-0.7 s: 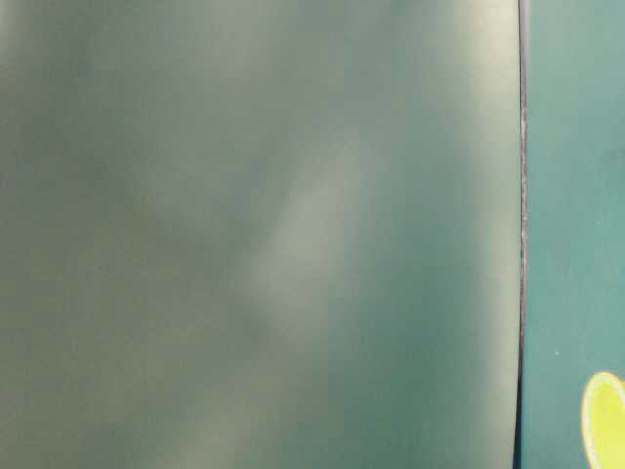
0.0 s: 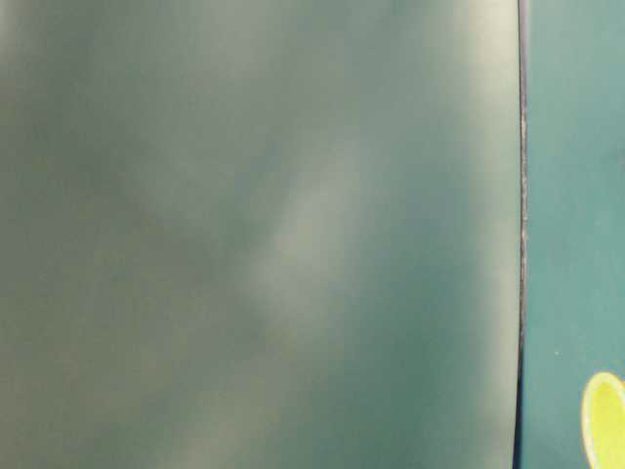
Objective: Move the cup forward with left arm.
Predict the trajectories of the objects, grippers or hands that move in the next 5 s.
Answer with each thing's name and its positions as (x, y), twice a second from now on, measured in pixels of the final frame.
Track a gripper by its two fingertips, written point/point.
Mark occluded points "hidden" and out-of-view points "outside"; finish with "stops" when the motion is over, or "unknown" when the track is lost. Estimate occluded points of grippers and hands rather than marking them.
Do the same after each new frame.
yellow cup: (607, 422) (607, 422) (607, 422) (607, 422) (607, 421) (600, 419) (594, 425) (598, 442) hidden hidden hidden
gripper: outside outside outside outside (618, 425)/(623, 464) (616, 416)/(623, 458) (607, 427)/(623, 463) (615, 454)/(623, 467) outside outside outside

